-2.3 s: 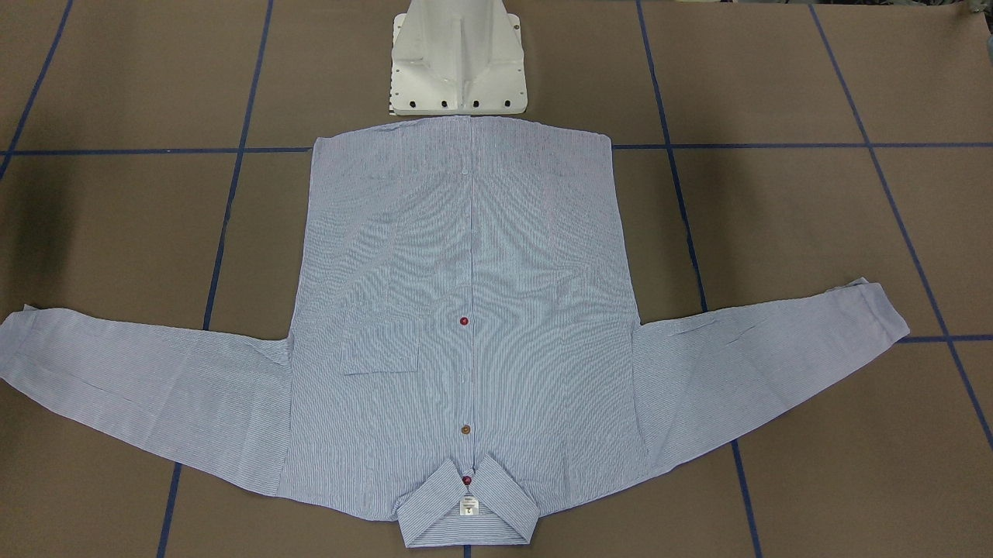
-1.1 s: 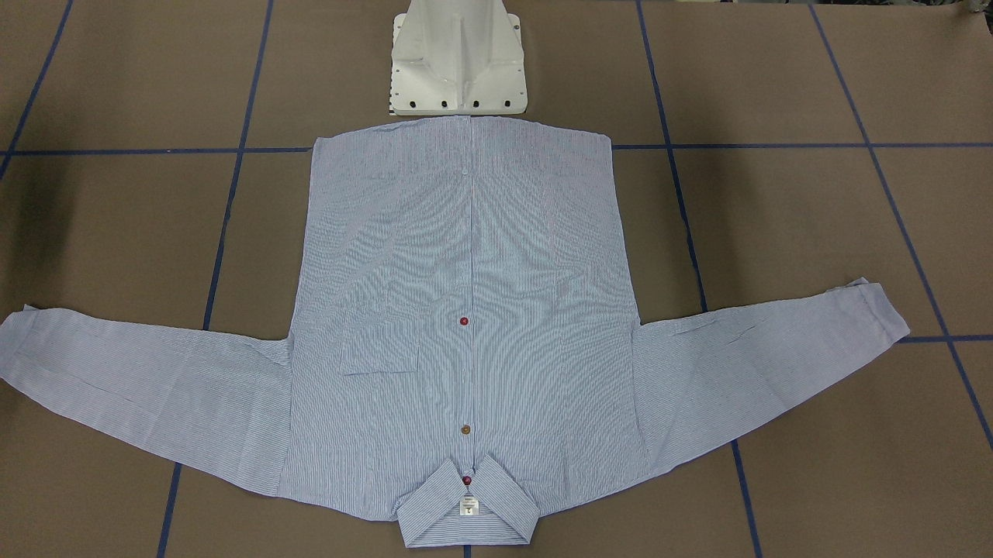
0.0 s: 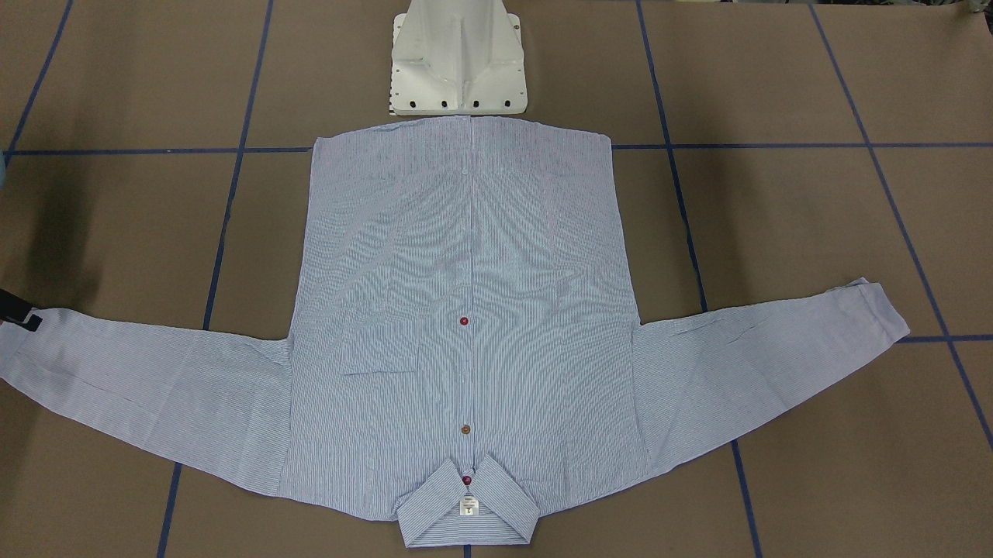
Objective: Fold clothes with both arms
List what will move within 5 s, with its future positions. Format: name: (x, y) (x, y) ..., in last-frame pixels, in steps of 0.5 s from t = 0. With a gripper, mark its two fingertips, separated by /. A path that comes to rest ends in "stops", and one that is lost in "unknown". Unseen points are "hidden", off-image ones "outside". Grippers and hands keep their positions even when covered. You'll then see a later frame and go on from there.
blue striped shirt: (459, 336) (459, 336) (459, 336) (459, 336) (459, 336) (461, 336) (474, 336) (495, 333) (516, 330) stops
robot's right gripper: (36, 325)/outside (34, 335)/outside (32, 332)/outside (32, 326)/(2, 314) (21, 320)/(20, 320) (41, 321)/(40, 321) (167, 358)/(166, 358) (392, 352)/(391, 352) (532, 363)/(531, 362) (575, 346)/(574, 346) (606, 335)/(571, 330)

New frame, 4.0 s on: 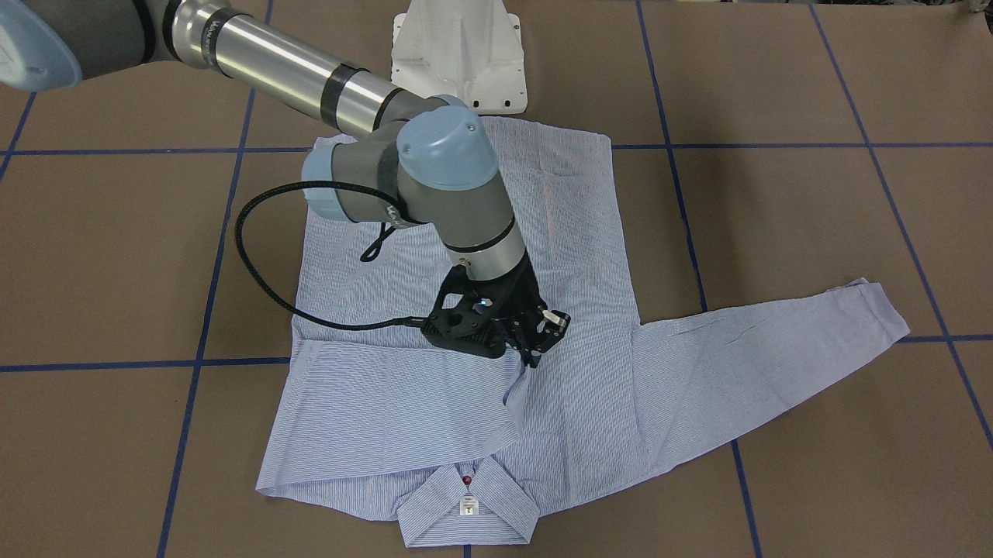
blue striped shirt: (517, 330) (518, 330) (519, 330) (520, 330) (520, 330) (520, 330) (520, 330) (520, 330) (520, 330) (499, 328) (478, 326)
robot's left gripper: outside outside outside outside (966, 289)/(922, 288) (910, 298)/(878, 303) (894, 297)/(871, 301) (885, 295)/(867, 298) (872, 296)/(871, 296) (826, 333)/(826, 333) (595, 325)/(594, 325)
robot's right gripper: (534, 362)/(533, 362) (575, 346)/(575, 346) (606, 335)/(571, 330) (594, 336)/(535, 324) (470, 321)/(420, 309) (420, 319)/(371, 306) (417, 321)/(368, 308) (417, 320)/(367, 307) (415, 319)/(365, 306) (376, 337)/(326, 321) (203, 369)/(153, 351)

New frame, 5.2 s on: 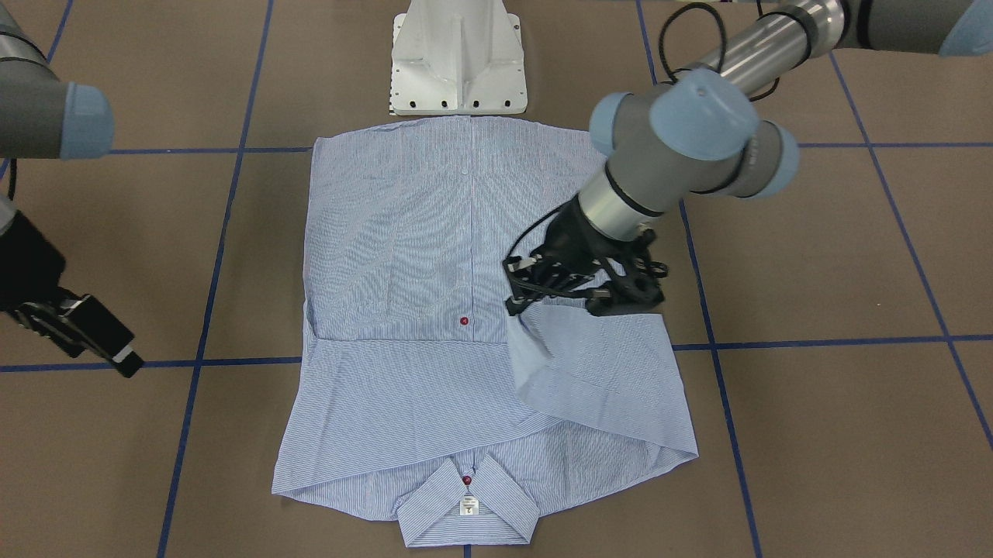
robot's left gripper: (518, 313)/(517, 313) (399, 303)/(399, 303) (377, 289)/(373, 289) (387, 276)/(344, 273) (451, 228)/(398, 218) (508, 215)/(461, 203) (518, 222)/(472, 211) (522, 225)/(476, 215) (522, 225)/(476, 215) (522, 226)/(477, 216) (563, 225)/(521, 220)
robot's right gripper: (142, 370)/(91, 352) (91, 365)/(38, 349) (89, 364)/(37, 349) (107, 354)/(57, 338) (288, 278)/(246, 261) (353, 180)/(318, 165) (353, 154)/(324, 136) (342, 153)/(317, 136) (335, 154)/(315, 140) (325, 151)/(320, 147) (323, 147)/(323, 147)

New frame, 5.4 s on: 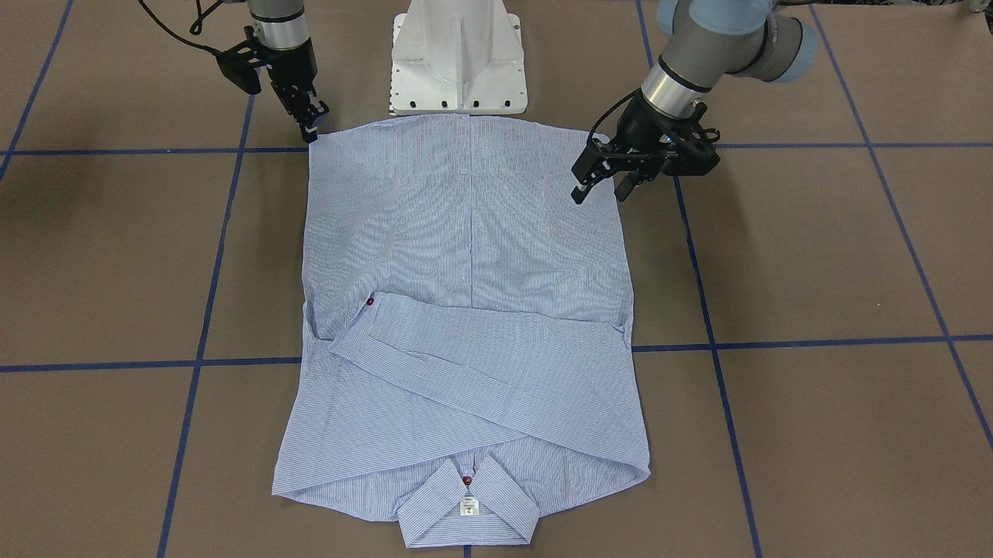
robot's left gripper: (615, 201)/(575, 202) (625, 173)/(589, 177) (606, 150)/(576, 156) (609, 143)/(582, 150) (605, 139)/(581, 145) (598, 140)/(587, 143) (601, 142)/(598, 143) (599, 140)/(599, 140) (595, 110)/(595, 110) (594, 86)/(594, 86) (597, 147)/(596, 147)
robot's right gripper: (312, 142)/(311, 142) (305, 141)/(305, 141) (305, 141)/(304, 141) (306, 141)/(305, 140) (306, 141)/(305, 141) (306, 141)/(305, 141) (306, 141)/(306, 140) (306, 141)/(306, 140) (308, 125)/(308, 124) (295, 119)/(295, 119) (281, 151)/(281, 151)

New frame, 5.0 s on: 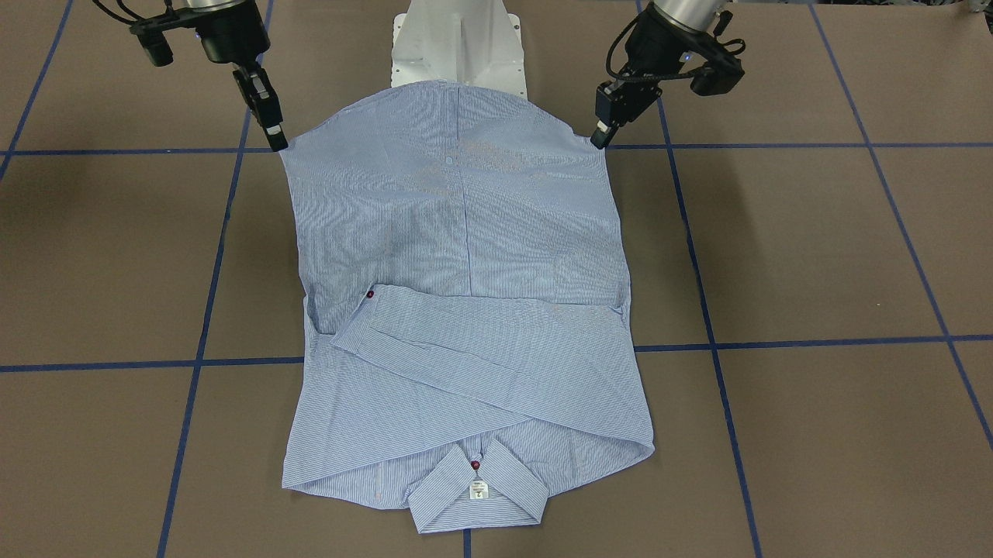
blue striped shirt: (466, 308) (467, 335) (468, 357) (468, 370) (467, 380) stops
robot's left gripper: (598, 149)/(598, 149) (640, 180)/(640, 180) (653, 195)/(652, 196) (644, 281)/(643, 281) (649, 359)/(649, 359) (648, 415)/(647, 415) (664, 439)/(661, 441) (684, 429)/(655, 449) (690, 407)/(653, 429) (693, 401)/(656, 422) (694, 400)/(657, 421)
robot's right gripper: (280, 153)/(280, 153) (258, 214)/(258, 214) (257, 263)/(257, 262) (254, 312)/(254, 312) (261, 370)/(261, 369) (267, 417)/(267, 416) (276, 447)/(275, 442) (273, 471)/(269, 429) (299, 394)/(290, 358) (311, 318)/(297, 290) (310, 291)/(294, 265)

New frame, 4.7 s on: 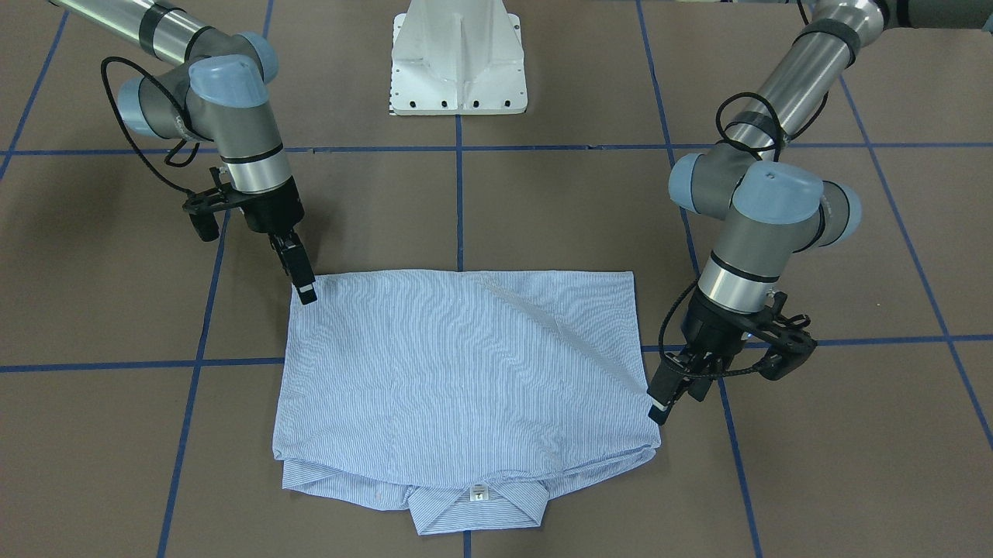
blue striped shirt: (464, 386) (464, 386) (464, 386) (464, 386) (459, 381) (444, 351) (419, 288) (397, 233) stops
robot's left gripper: (693, 401)/(656, 421) (694, 400)/(657, 421) (694, 400)/(658, 420) (694, 399)/(657, 420) (694, 400)/(657, 420) (693, 399)/(656, 419) (678, 370)/(641, 385) (649, 299)/(616, 308) (604, 246)/(575, 258) (588, 229)/(560, 240) (583, 231)/(560, 241)
robot's right gripper: (310, 303)/(295, 276) (314, 289)/(298, 263) (314, 294)/(299, 271) (310, 296)/(301, 280) (307, 283)/(306, 283) (309, 226)/(308, 225) (329, 135)/(328, 135) (332, 80)/(327, 77) (343, 105)/(318, 84) (351, 169)/(317, 144) (346, 197)/(311, 171)

